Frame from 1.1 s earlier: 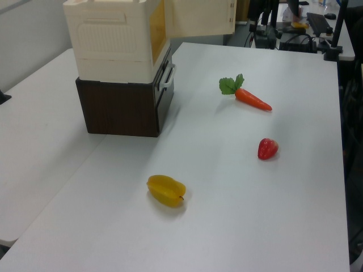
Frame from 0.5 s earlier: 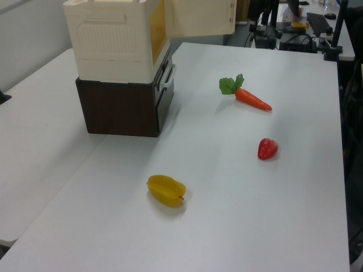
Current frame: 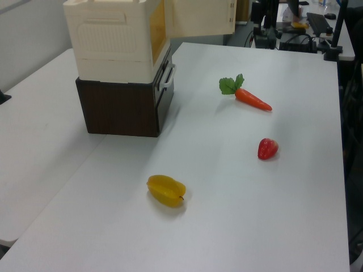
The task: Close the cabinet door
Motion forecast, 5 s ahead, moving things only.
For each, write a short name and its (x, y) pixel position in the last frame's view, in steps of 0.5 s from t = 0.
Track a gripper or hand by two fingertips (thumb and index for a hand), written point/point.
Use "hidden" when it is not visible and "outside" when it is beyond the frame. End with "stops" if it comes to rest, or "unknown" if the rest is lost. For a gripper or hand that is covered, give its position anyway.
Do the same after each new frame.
cream cabinet door: (201, 11) (201, 11) (201, 11) (201, 11) (201, 11) (199, 13) (186, 27) (167, 30) (161, 31) stops
human hand: outside outside outside outside outside (359, 13)/(357, 9) (358, 17)/(355, 13) (357, 21)/(354, 18) stops
gripper: (267, 29)/(257, 35) (268, 33)/(268, 33) (278, 20)/(278, 20) (263, 9)/(263, 9) (247, 4)/(247, 4) (231, 12)/(231, 12) (217, 19)/(217, 19) (200, 32)/(200, 32) (179, 45)/(179, 45) (169, 44)/(168, 45) (165, 41)/(165, 41)

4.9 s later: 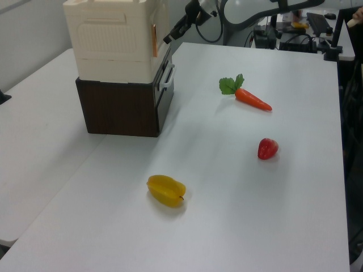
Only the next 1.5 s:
human hand: (356, 20)/(353, 16) (362, 22)/(361, 18) outside outside
gripper: (165, 41)/(165, 42) (169, 28)/(169, 29) (223, 29)/(222, 29) (264, 31)/(261, 36)

